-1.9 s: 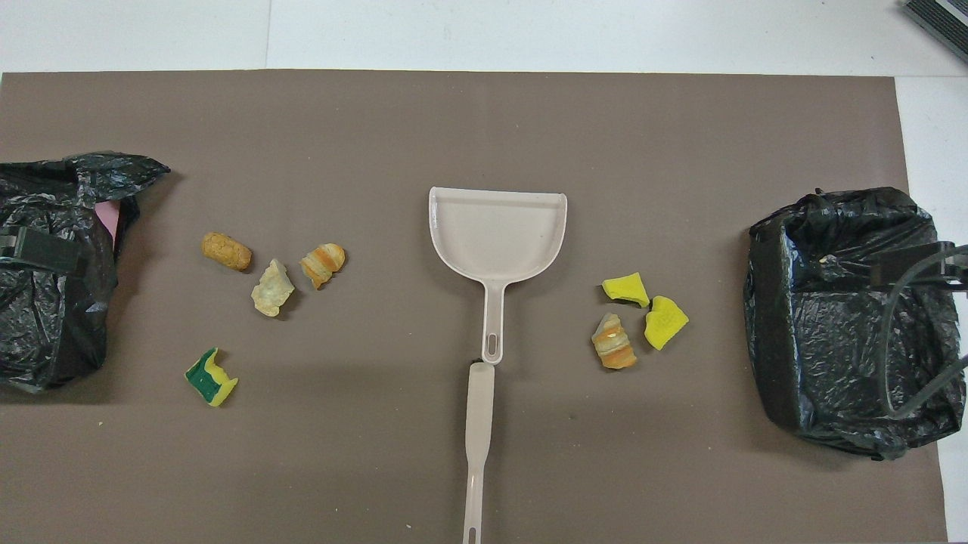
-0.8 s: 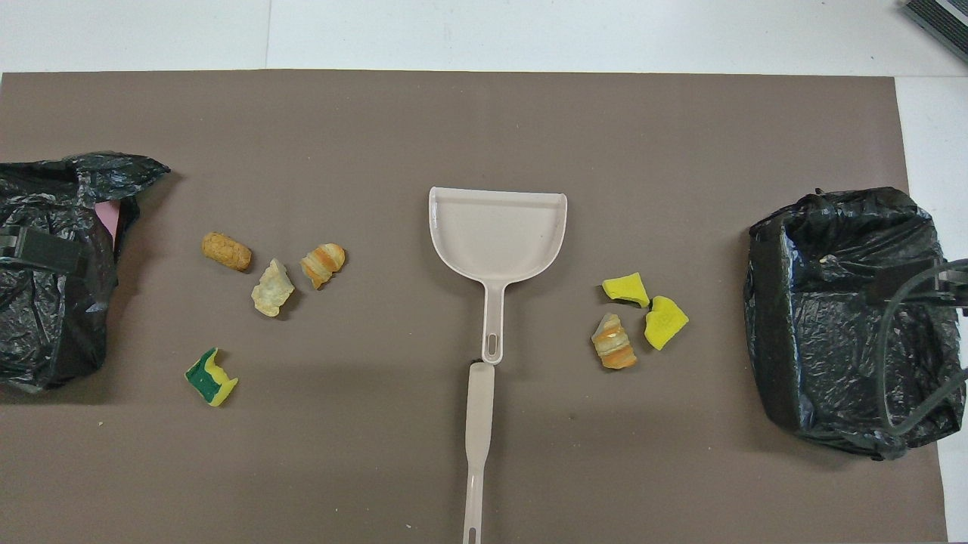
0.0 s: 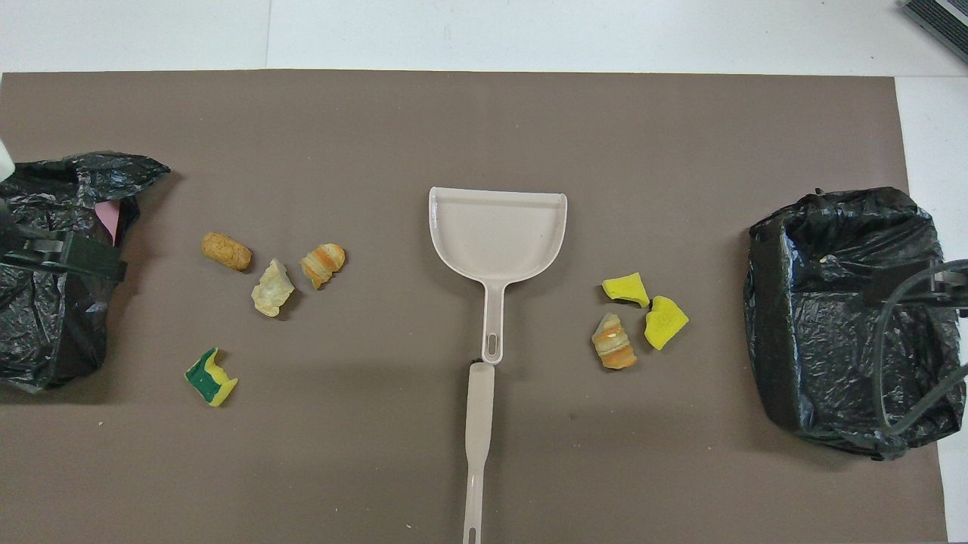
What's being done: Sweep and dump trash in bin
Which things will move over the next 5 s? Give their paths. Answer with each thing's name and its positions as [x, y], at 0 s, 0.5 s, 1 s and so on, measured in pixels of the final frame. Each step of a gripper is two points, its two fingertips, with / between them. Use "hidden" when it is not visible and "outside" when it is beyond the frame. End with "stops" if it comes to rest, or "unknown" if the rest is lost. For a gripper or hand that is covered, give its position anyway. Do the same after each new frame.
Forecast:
beige hand brush: [478, 449] [478, 449] [478, 449] [478, 449] [478, 449] [478, 449] [478, 449] [478, 449] [475, 449] [466, 451] [408, 429]
robot's left gripper: [119, 271]/[35, 262] [233, 321]/[154, 304] [349, 365]/[275, 347] [417, 399]/[350, 381] [477, 445]/[416, 428] [500, 482]/[443, 462] [504, 501]/[456, 486] [501, 503]/[457, 490] [493, 502]/[457, 492] [477, 498]/[460, 495] [422, 471]/[404, 472]
robot's right gripper: [958, 304]/[869, 295] [957, 305]/[868, 296] [953, 307]/[865, 299] [951, 311]/[863, 303] [951, 313]/[863, 304] [949, 314]/[862, 306] [949, 315]/[862, 309] [949, 315]/[862, 309] [950, 315]/[862, 309] [949, 315]/[862, 309] [937, 307]/[850, 301]

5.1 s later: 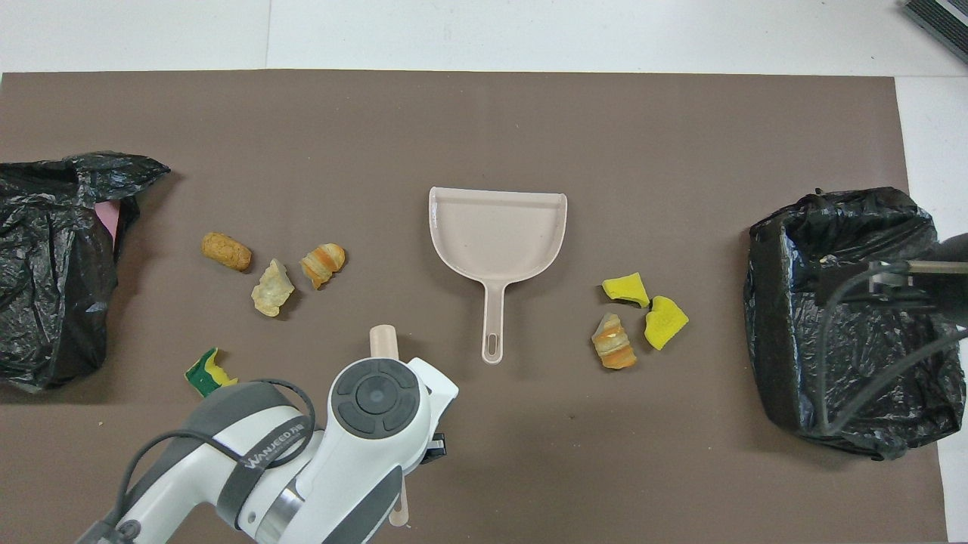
beige dustpan: [496, 246] [496, 246] [496, 246] [496, 246] [495, 246] [491, 247] [488, 254] [479, 294] [459, 314] [451, 310] [451, 308]
beige hand brush: [390, 422] [306, 417] [230, 427] [198, 419] [221, 381] [262, 363] [301, 356] [271, 307] [178, 270] [175, 269] [238, 282]
brown nugget: [227, 251] [227, 251] [227, 251] [227, 251] [227, 251] [227, 251] [227, 251] hidden [227, 251] [227, 251] [273, 263]
pale pastry piece: [272, 289] [272, 289] [272, 289] [272, 289] [281, 287] [314, 281] [343, 273] stops
small striped croissant: [322, 264] [322, 264] [322, 264] [322, 264] [324, 261] [334, 250] [343, 241] stops
green and yellow sponge piece: [210, 378] [210, 378] hidden hidden [241, 340] [295, 325] [344, 325] [354, 325] stops
robot's left gripper: [405, 461]/[387, 463] [333, 443]/[316, 453] [260, 453]/[244, 466] [236, 447]/[220, 459] [244, 408]/[229, 418] [282, 406]/[266, 409] [314, 406]/[298, 405] [285, 353]/[269, 353] [175, 310]/[159, 310] [171, 314]/[155, 313] [245, 323]/[229, 323]
robot's right gripper: [907, 302]/[821, 294] [694, 277]/[621, 264] [564, 282]/[504, 270] [531, 314]/[473, 308] [518, 325]/[479, 323] [515, 313]/[496, 317] [573, 286]/[560, 301] [577, 300]/[573, 320] [547, 326]/[543, 345] [538, 327]/[532, 346] [538, 327]/[531, 345]

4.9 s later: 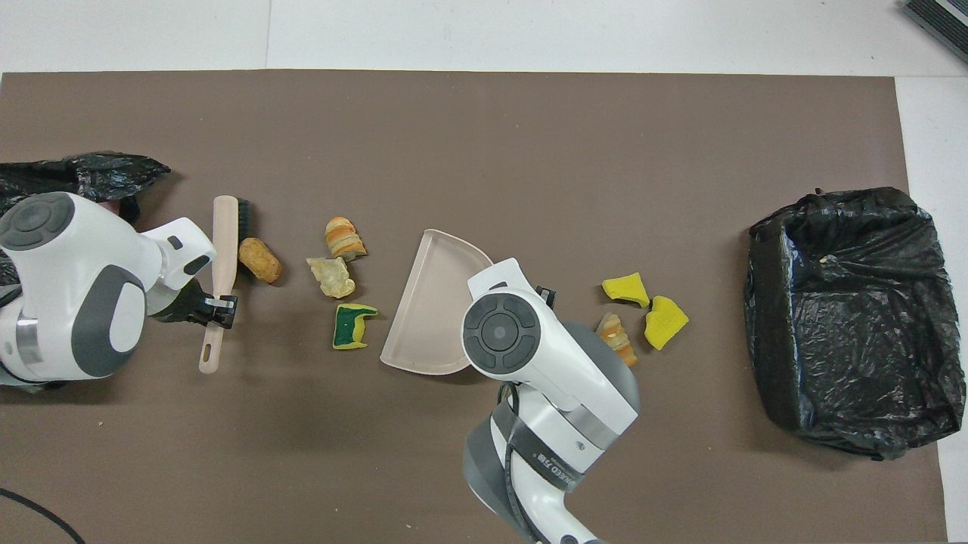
beige dustpan: [451, 308] [451, 308] [451, 308] [451, 308] [451, 308] [449, 305] [449, 305] [450, 304] [453, 301] [474, 291] [568, 256]
beige hand brush: [222, 277] [305, 303] [380, 344] [396, 347] [374, 310] [338, 275] [347, 301] [372, 324] [377, 319] [380, 320] [374, 343]
brown nugget: [259, 260] [332, 275] [416, 299] [444, 311] [442, 310] [440, 307] [440, 307] [443, 308] [447, 311] [469, 308] [563, 277]
pale pastry piece: [331, 277] [361, 278] [446, 299] [470, 304] [470, 304] [469, 302] [469, 302] [470, 302] [473, 299] [496, 290] [593, 256]
small striped croissant: [345, 239] [351, 239] [395, 246] [395, 248] [395, 248] [395, 248] [398, 255] [419, 262] [433, 266] [463, 262] [554, 225]
green and yellow sponge piece: [354, 325] [354, 325] [397, 350] [419, 353] [415, 352] [390, 322] [380, 309] [405, 329] [412, 327] [435, 318] [520, 285]
robot's left gripper: [229, 321]/[213, 320] [314, 343]/[298, 343] [382, 384]/[367, 382] [410, 400]/[394, 397] [375, 357]/[359, 354] [328, 319]/[313, 315] [332, 343]/[319, 336] [372, 381]/[359, 372] [385, 384]/[371, 376] [380, 368]/[363, 363] [376, 375]/[358, 375]
robot's right gripper: [538, 327]/[531, 345] [538, 327]/[531, 345] [538, 327]/[531, 345] [538, 327]/[532, 345] [538, 327]/[532, 345] [535, 330]/[527, 348] [535, 330]/[527, 348] [535, 330]/[527, 348] [535, 330]/[527, 348] [544, 324]/[536, 342] [636, 292]/[627, 312]

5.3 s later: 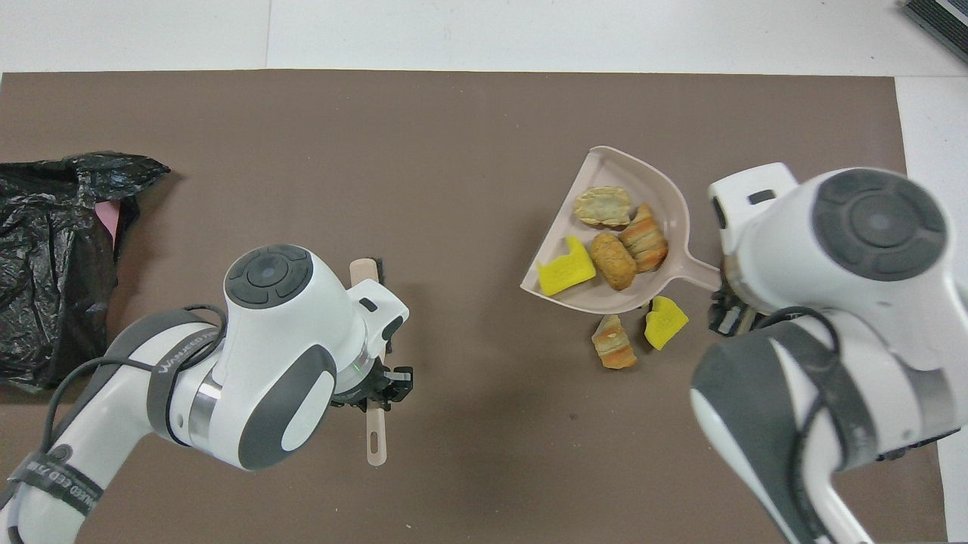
beige dustpan: [617, 237] [821, 270] [915, 322] [918, 347] [935, 339] [941, 333] [941, 338] [904, 344] [736, 284] [565, 231] [464, 199]
beige hand brush: [371, 355] [407, 415] [426, 443] stops
brown nugget: [613, 260] [818, 291] [903, 331] [846, 357] [826, 372] [827, 375] [826, 375] [827, 375] hidden hidden [827, 375]
pale pastry piece: [644, 239] [850, 266] [940, 308] [875, 318] [836, 317] stops
small striped croissant: [602, 206] [796, 233] [882, 284] [834, 289] [810, 274] stops
green and yellow sponge piece: [566, 267] [773, 307] [879, 363] [879, 391] [893, 387] [881, 376] [864, 371] [867, 379] stops
robot's left gripper: [387, 404]/[370, 406] [429, 461]/[411, 464] [439, 490]/[422, 492] [439, 497]/[422, 500] [453, 479]/[407, 489] [416, 384]/[360, 402] [351, 306]/[296, 315] [286, 259]/[230, 262] [192, 250]/[134, 251] [168, 230]/[106, 236] [122, 238]/[48, 236]
robot's right gripper: [739, 274]/[728, 295] outside outside outside outside outside outside outside [842, 379]/[817, 395] [607, 327]/[583, 333] [482, 284]/[462, 288]

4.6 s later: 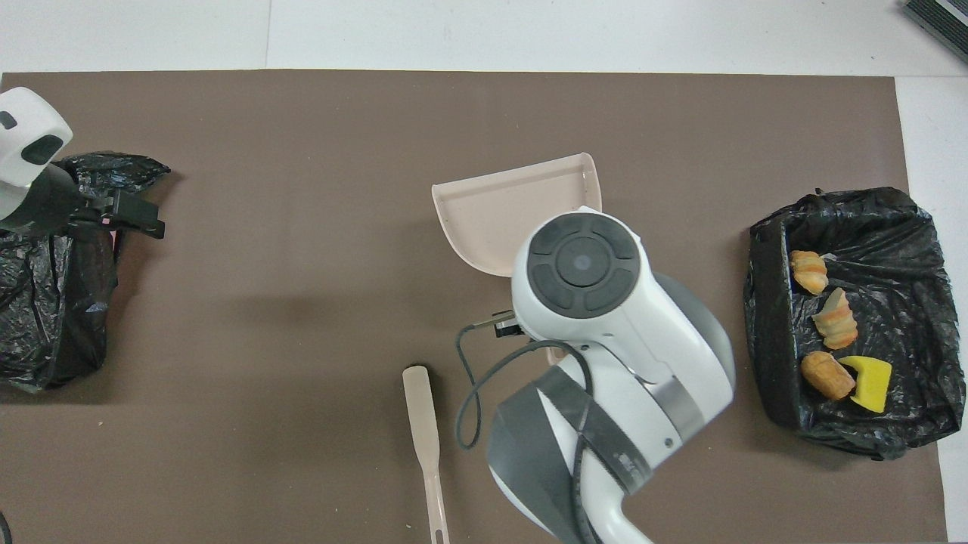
beige dustpan: [522, 225] [447, 191] [438, 194] stops
beige hand brush: [427, 449] [427, 449] [427, 449] [427, 449] [427, 449] [427, 449] [427, 449] [423, 452] [428, 451] [559, 406] [678, 352]
robot's left gripper: [158, 229]/[93, 234] [109, 243]/[34, 240] [104, 242]/[24, 244] [80, 254]/outside [81, 253]/outside [90, 254]/[6, 254] [134, 256]/[53, 251] [258, 245]/[187, 234] [379, 242]/[315, 236] [447, 247]/[388, 246] [476, 262]/[421, 263]
robot's right gripper: [565, 319]/[542, 324] [471, 275]/[451, 278] [458, 272]/[439, 274] [469, 282]/[413, 288] [467, 382]/[403, 395] [469, 474]/[409, 495] [464, 494]/[414, 514] [448, 509]/[433, 516] [466, 501]/[450, 506] [590, 470]/[571, 472] [718, 397]/[698, 397]

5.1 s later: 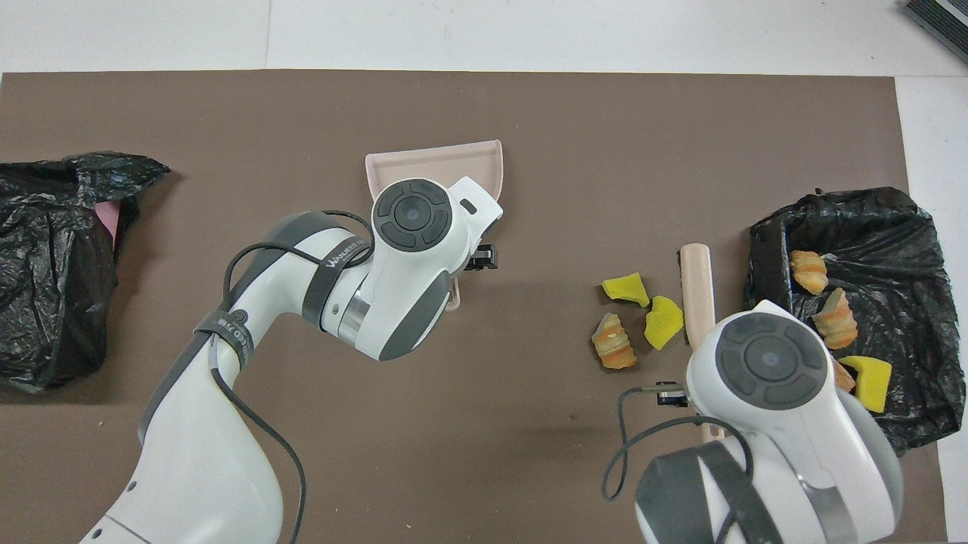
beige dustpan: [437, 198] [448, 199] [427, 186] [378, 161] [363, 163] [364, 221] [396, 286] [425, 319] [437, 324] [437, 315] [437, 310]
beige hand brush: [703, 338] [714, 344] [671, 350] [633, 345] [661, 346] [621, 375] [566, 380] [512, 383] [504, 374] [570, 334] [610, 293]
striped croissant piece: [613, 343] [613, 343] [613, 343] [579, 364] [578, 364] [572, 365] [529, 365] [471, 366] [437, 361] [436, 352] [440, 349]
small yellow sponge piece: [626, 289] [626, 289] [616, 286] [592, 283] [591, 283] [591, 283] [579, 277] stops
yellow sponge chunk: [664, 322] [664, 322] [640, 325] [594, 332] [594, 334] [576, 329] [532, 327] [475, 320] [445, 313] [445, 305] [443, 301]
robot's left gripper: [475, 263]/[423, 264] [456, 266]/[437, 267] [401, 248]/[381, 246] [330, 238]/[311, 228] [268, 237]/[257, 219] [262, 245]/[262, 224] [305, 298]/[306, 277] [341, 328]/[343, 308] [348, 329]/[350, 309] [348, 331]/[346, 312] [363, 347]/[358, 328]
robot's right gripper: [740, 392]/[719, 392] [728, 391]/[710, 394] [667, 397]/[650, 400] [654, 394]/[636, 395] [699, 429]/[681, 430] [627, 436]/[611, 438] [576, 435]/[560, 437] [519, 443]/[504, 444] [480, 442]/[464, 443] [638, 378]/[621, 381] [650, 321]/[637, 330]

